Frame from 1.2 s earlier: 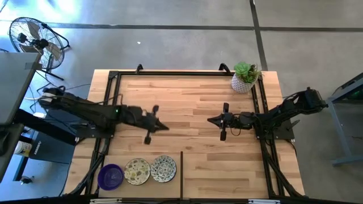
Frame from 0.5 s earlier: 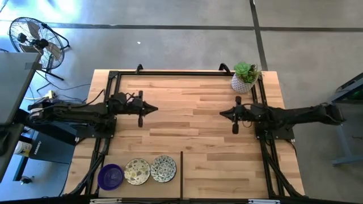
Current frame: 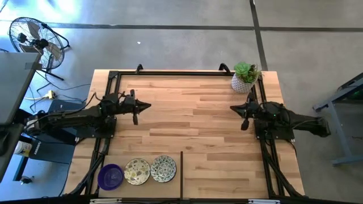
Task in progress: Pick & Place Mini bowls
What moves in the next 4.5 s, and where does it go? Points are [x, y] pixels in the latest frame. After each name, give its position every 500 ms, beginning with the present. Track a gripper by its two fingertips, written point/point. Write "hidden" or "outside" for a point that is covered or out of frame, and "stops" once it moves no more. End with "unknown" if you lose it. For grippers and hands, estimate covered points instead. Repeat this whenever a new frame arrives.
robot's left gripper: [151, 105]/[151, 105] [145, 103]/[145, 103] [142, 100]/[142, 100] stops
robot's right gripper: [230, 107]/[230, 107] [229, 108]/[229, 108] [230, 101]/[230, 101] stops

